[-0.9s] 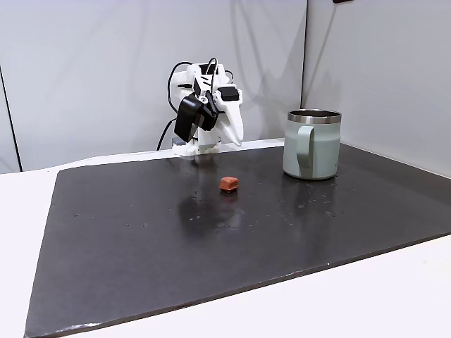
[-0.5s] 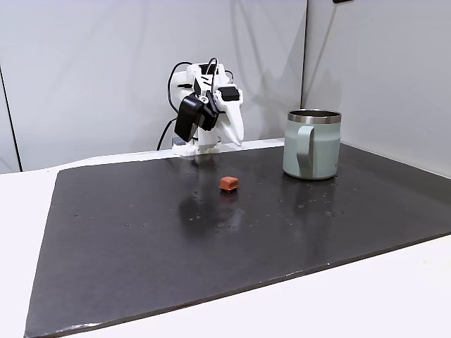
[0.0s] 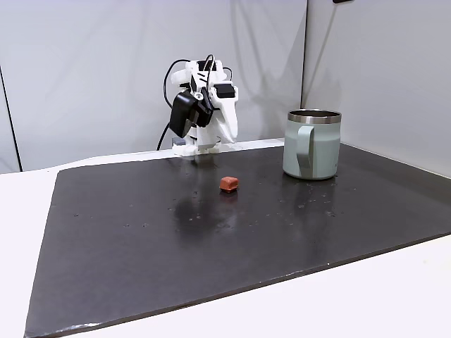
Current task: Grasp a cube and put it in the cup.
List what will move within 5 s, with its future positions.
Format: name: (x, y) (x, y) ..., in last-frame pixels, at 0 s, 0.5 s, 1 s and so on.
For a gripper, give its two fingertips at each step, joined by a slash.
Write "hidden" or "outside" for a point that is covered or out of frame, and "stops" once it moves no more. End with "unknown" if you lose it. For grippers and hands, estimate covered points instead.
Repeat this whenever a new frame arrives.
small red cube: (229, 184) (229, 184) (229, 184) (229, 184) (229, 184) (229, 184) (229, 177) (229, 165) (228, 153) (233, 124) (240, 82)
gripper: (232, 145)/(232, 145) (225, 107)/(225, 107) (214, 116)/(214, 116) (219, 150)/(219, 150) (220, 159)/(229, 161) (217, 170)/(239, 178) (218, 189)/(237, 199) (214, 193)/(224, 197) (214, 185)/(221, 189) (231, 125)/(239, 125) (232, 93)/(239, 90)

